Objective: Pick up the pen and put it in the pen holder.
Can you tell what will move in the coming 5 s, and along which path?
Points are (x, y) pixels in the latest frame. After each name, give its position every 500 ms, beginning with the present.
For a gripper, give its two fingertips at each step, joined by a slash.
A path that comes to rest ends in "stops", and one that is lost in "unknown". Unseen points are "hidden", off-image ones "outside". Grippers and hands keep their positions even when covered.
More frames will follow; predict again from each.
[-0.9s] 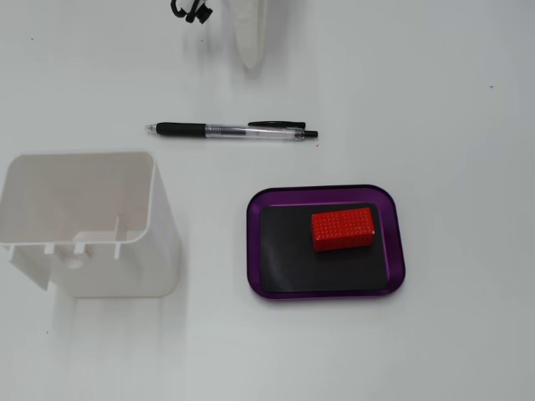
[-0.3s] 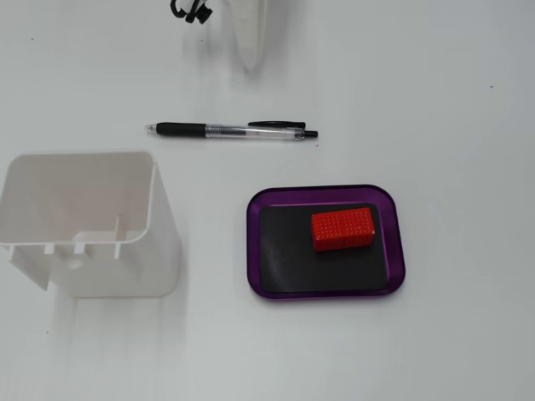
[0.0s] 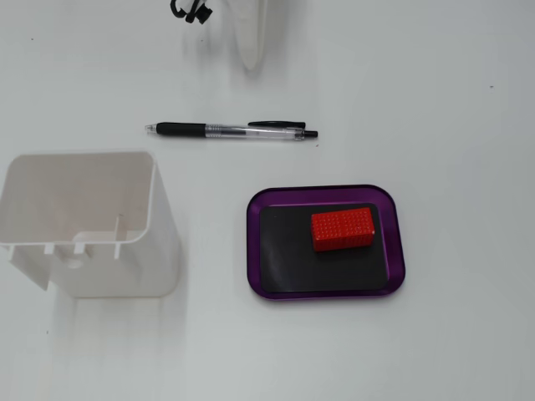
black and clear pen: (232, 130) (232, 130) (232, 130) (232, 130) (232, 130) (232, 130) (232, 130) (232, 127) (226, 105) (215, 72) (201, 58)
white robot gripper: (250, 68)/(252, 63) outside outside outside (234, 163)/(232, 120) (234, 151)/(232, 122) (248, 147)/(247, 124) (258, 142)/(257, 123) (245, 118)/(246, 103) (224, 84)/(228, 69) (198, 69)/(208, 55)

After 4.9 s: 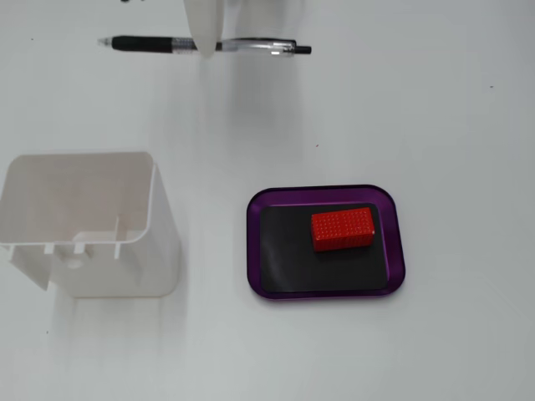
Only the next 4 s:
black and clear pen: (206, 46) (180, 107) (153, 160) (121, 182) (102, 195) (110, 199) (115, 203) stops
white robot gripper: (206, 57)/(213, 43) (166, 115)/(186, 103) (127, 166)/(158, 155) (94, 186)/(127, 176) (75, 198)/(109, 188) (70, 199)/(109, 192) (124, 116)/(158, 112) outside outside

